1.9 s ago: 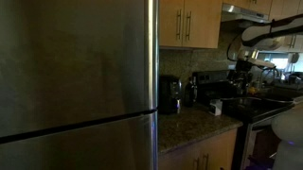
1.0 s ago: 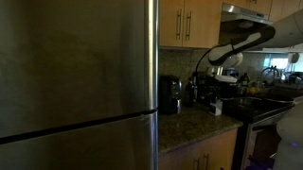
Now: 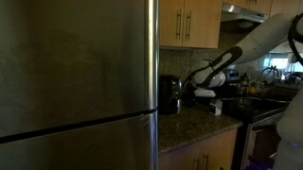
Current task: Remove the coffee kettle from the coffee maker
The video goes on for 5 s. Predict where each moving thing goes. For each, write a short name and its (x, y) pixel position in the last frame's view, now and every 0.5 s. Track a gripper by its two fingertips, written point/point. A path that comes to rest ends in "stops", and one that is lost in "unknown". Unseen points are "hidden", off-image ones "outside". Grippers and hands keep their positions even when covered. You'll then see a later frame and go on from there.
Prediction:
gripper: (193, 105)/(184, 105) (190, 105)/(180, 105) (189, 102)/(180, 104) (189, 101)/(180, 103) (183, 93)/(175, 93) (184, 95)/(175, 95) (185, 99)/(176, 99) (186, 99)/(176, 99) (188, 102)/(178, 102) (189, 94)/(180, 93) (198, 91)/(189, 91)

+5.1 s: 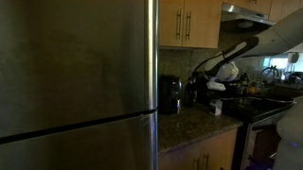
gripper: (199, 96)/(190, 95) (190, 104)/(182, 104) (187, 102)/(179, 103) (186, 101)/(178, 101) (184, 106)/(176, 107) (178, 102)/(172, 103) (178, 104)/(175, 104) (183, 109)/(180, 110) (184, 111)/(180, 112) (188, 104)/(180, 106) (185, 104)/(179, 105)

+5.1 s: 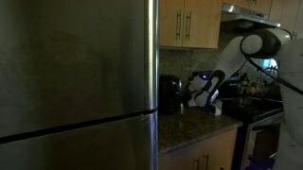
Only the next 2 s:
black pot with silver handle: (173, 105) (173, 106) (177, 108) stops
gripper: (184, 105)/(179, 105) (182, 107)/(180, 107) (188, 111)/(186, 111) (190, 115)/(184, 116) (199, 112)/(190, 115)

